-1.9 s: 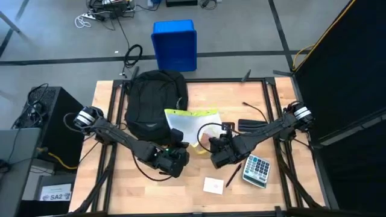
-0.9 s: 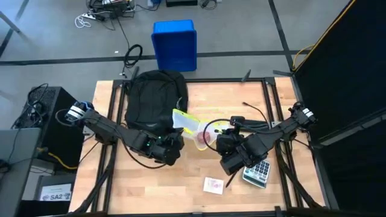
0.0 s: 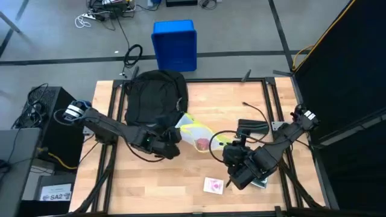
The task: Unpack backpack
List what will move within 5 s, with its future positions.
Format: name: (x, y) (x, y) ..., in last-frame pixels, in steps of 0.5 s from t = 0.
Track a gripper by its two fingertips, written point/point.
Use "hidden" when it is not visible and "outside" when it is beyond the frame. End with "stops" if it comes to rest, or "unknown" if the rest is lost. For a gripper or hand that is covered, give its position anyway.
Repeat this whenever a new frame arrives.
translucent pouch with yellow trim: (203, 134) (204, 136) (205, 136) (205, 140) (205, 142) (205, 142) (205, 140) (204, 137) (204, 135) (203, 134) (203, 131)
left gripper: (179, 128)/(180, 130) (183, 132)/(184, 134) (184, 134)/(185, 136) (186, 139)/(186, 141) (187, 141)/(187, 143) (187, 142)/(188, 143) (187, 141)/(188, 142) (187, 139)/(188, 141) (187, 137)/(188, 139) stops
right gripper: (226, 145)/(230, 142) (229, 154)/(233, 151) (229, 154)/(233, 151) (224, 154)/(227, 151) (213, 148)/(218, 145) (210, 145)/(218, 142) (211, 145)/(222, 141) (212, 144)/(223, 139) (212, 142)/(224, 137) stops

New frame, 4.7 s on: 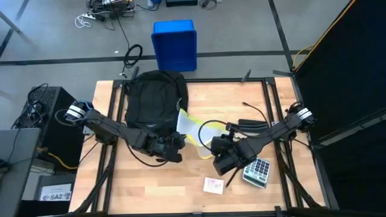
translucent pouch with yellow trim: (203, 133) (203, 129) (203, 126) (204, 126) (204, 126) (204, 126) (204, 126) (204, 126) (202, 125) (197, 121) (195, 119)
small pink eraser: hidden hidden (212, 121) (212, 121) (212, 121) (212, 121) (212, 121) (212, 121) (211, 120) (207, 117) (204, 116)
right gripper: (212, 140)/(224, 135) (211, 139)/(223, 135) (214, 146)/(227, 140) (228, 153)/(239, 146) (234, 146)/(241, 139) (233, 146)/(237, 135) (230, 147)/(234, 135) (223, 145)/(227, 134) (216, 141)/(219, 131) (212, 131)/(214, 125) (213, 132)/(216, 126)

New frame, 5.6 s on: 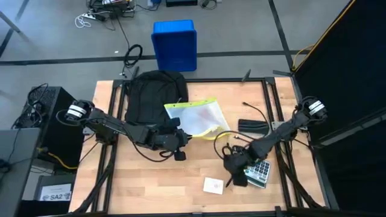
black pen: (233, 175) (239, 185) (244, 187) (244, 187) (244, 187) (247, 184) (247, 179) hidden hidden hidden hidden
right gripper: (226, 162)/(233, 153) (232, 175)/(241, 168) (234, 177)/(245, 171) (236, 177)/(245, 173) (237, 177)/(243, 175) (238, 177)/(241, 175) (228, 169)/(231, 167) (213, 155)/(216, 153) (207, 145)/(209, 143) (206, 139)/(208, 137) (203, 132)/(206, 129)

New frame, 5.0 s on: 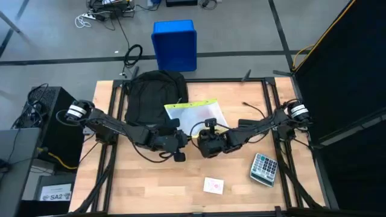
silver calculator: (264, 169) (264, 169) (264, 169) (264, 169) (264, 169) (264, 169) (264, 167) (256, 162) (239, 159) (221, 155) hidden
right gripper: (203, 131)/(206, 129) (201, 128)/(204, 125) (198, 125)/(203, 120) (200, 137)/(209, 133) (218, 160)/(230, 155) (239, 170)/(255, 166) (252, 172)/(265, 171) (250, 169)/(256, 169) (235, 166)/(241, 165) (220, 163)/(226, 161) (213, 150)/(218, 148)

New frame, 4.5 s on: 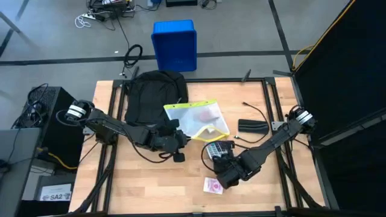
translucent pouch with yellow trim: (197, 120) (195, 120) (194, 119) (192, 119) (189, 117) stops
silver calculator: (221, 155) hidden hidden hidden hidden (203, 120) (207, 125) stops
white sticky note pad: (213, 186) (213, 186) (213, 186) (213, 186) (213, 186) (213, 186) (213, 186) (213, 186) (213, 186) (213, 183) (214, 178)
right gripper: (220, 163)/(226, 161) (213, 150)/(218, 148) (206, 136)/(211, 134) (201, 127)/(206, 125) (200, 125)/(207, 121) (200, 125)/(209, 120) (203, 144)/(216, 141) (209, 176)/(222, 171) (209, 192)/(216, 175) (211, 191)/(215, 174) (212, 186)/(215, 170)

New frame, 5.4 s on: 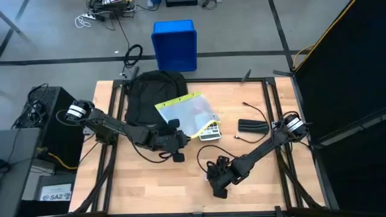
right gripper: (212, 184)/(216, 170) (212, 180)/(216, 169) (212, 177)/(216, 169) (213, 175)/(216, 170) (215, 174)/(217, 170) (214, 169)/(217, 165) (209, 159)/(211, 155) (203, 148)/(206, 144) (199, 139)/(202, 135) (195, 130)/(198, 126) (192, 123)/(195, 119)

